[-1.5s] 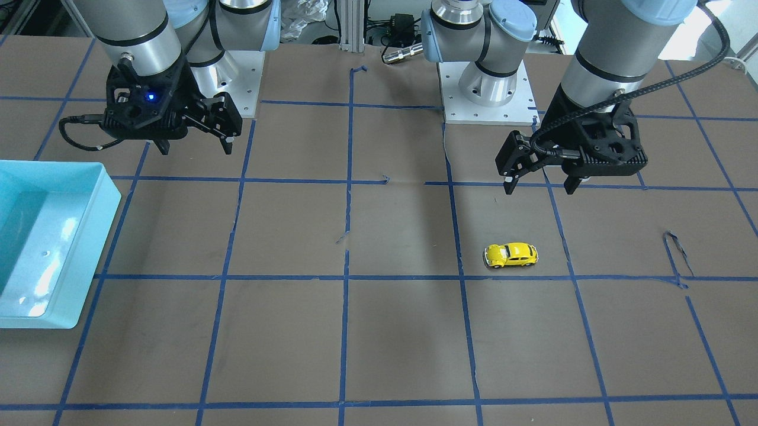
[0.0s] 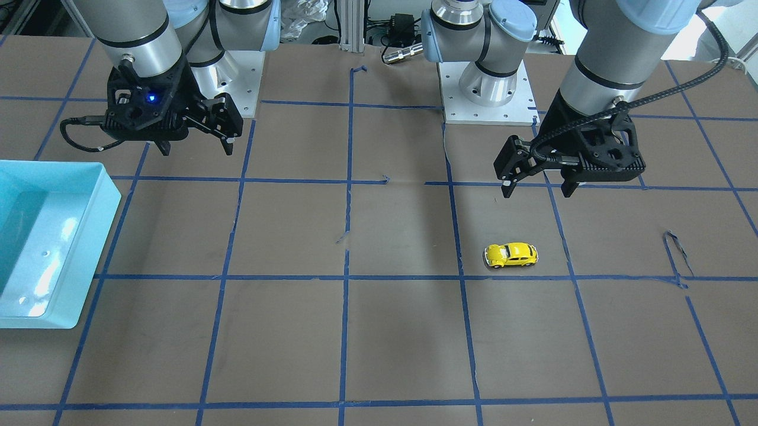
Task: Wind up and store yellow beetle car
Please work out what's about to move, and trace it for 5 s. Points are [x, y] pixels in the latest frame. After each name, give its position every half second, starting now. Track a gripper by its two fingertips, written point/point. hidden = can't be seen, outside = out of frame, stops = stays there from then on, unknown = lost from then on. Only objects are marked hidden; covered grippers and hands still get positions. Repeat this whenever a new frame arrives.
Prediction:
robot's left gripper: [561, 192]/[507, 194] [562, 193]/[507, 194] [562, 194]/[508, 195] [562, 194]/[508, 195] [561, 197]/[506, 195] [551, 222]/[501, 203] [541, 250]/[510, 215] [543, 264]/[527, 228] [526, 262]/[516, 231] [521, 263]/[511, 232] [517, 264]/[510, 239]

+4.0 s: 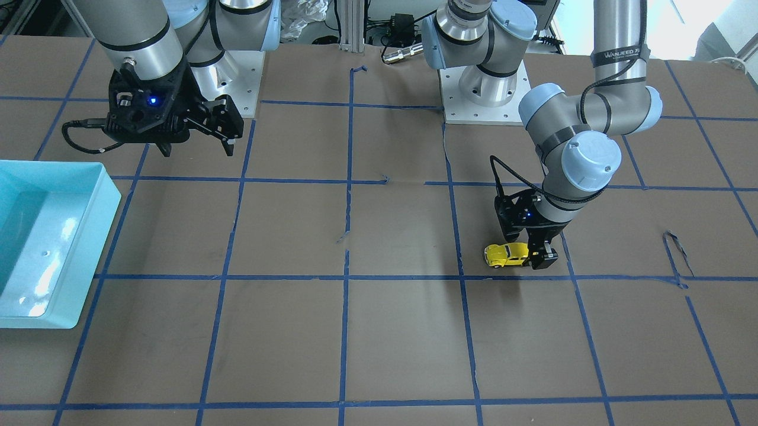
yellow beetle toy car: [510, 254] [510, 254] [510, 254] [514, 256] [519, 258] [524, 260] [536, 259] [548, 257] [546, 257] [542, 257] [465, 263]
robot's left gripper: [527, 262]/[516, 231] [521, 263]/[511, 232] [517, 264]/[510, 239] [518, 270]/[511, 247] [519, 268]/[513, 250] [529, 268]/[523, 250] [537, 268]/[530, 249] [552, 266]/[545, 247] [563, 264]/[556, 246] [570, 271]/[557, 237] [572, 272]/[558, 237]

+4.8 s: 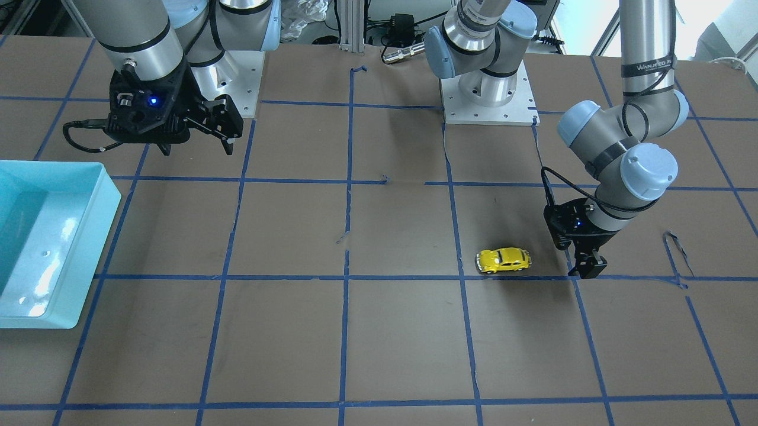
yellow beetle toy car: [503, 260] [399, 268] [296, 277] [237, 281] [223, 283] stops
robot's left gripper: [572, 272]/[558, 237] [573, 272]/[559, 237] [573, 278]/[555, 242] [574, 274]/[540, 237] [557, 235]/[504, 214] [564, 194]/[509, 190] [568, 183]/[514, 185] stops
robot's right gripper: [229, 151]/[173, 152] [229, 151]/[173, 152] [229, 153]/[172, 155] [227, 164]/[170, 165] [219, 186]/[164, 205] [224, 212]/[184, 246] [226, 236]/[205, 277] [229, 251]/[215, 292] [232, 259]/[219, 300] [233, 262]/[222, 301] [230, 273]/[224, 293]

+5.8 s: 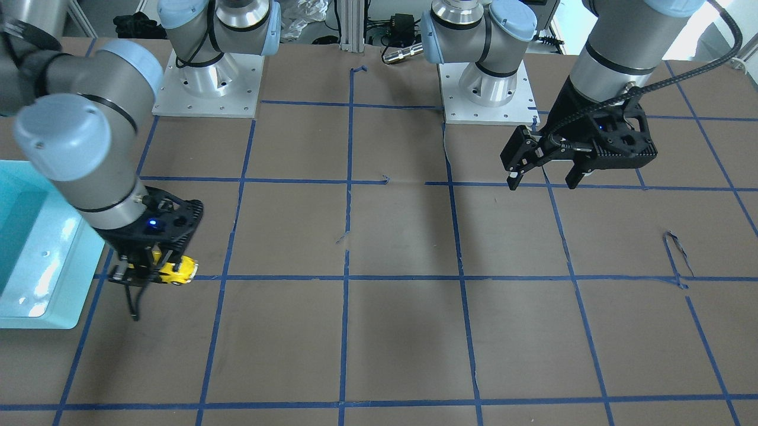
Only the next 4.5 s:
yellow beetle toy car: [167, 270] [72, 247] [15, 234] [31, 239] [41, 242] stops
robot's right gripper: [174, 256]/[163, 279] [44, 234]/[26, 258] [13, 223]/[2, 246] [34, 228]/[27, 249] [47, 234]/[41, 255] [32, 219]/[14, 260] [3, 197]/outside [47, 172]/outside [151, 191]/[87, 196] [202, 183]/[139, 183]

